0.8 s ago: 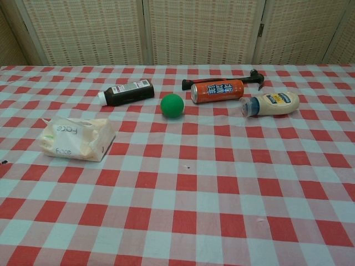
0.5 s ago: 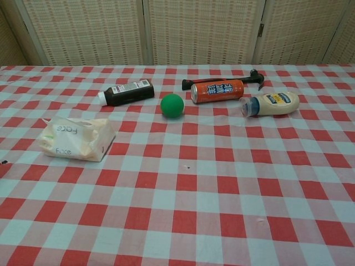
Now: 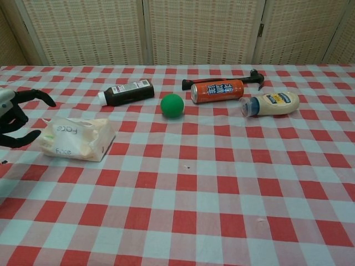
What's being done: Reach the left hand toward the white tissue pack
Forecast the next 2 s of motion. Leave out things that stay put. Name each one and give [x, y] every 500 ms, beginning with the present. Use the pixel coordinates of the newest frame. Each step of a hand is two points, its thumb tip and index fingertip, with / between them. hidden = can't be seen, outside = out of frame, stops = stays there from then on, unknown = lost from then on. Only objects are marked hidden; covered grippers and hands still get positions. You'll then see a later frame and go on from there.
white tissue sheet: [65, 121] [70, 121] [63, 118] [47, 114] hidden
left robot hand: [39, 132]/[54, 105] [63, 124]/[71, 111] [56, 110]/[61, 109] [25, 96]/[31, 100] outside

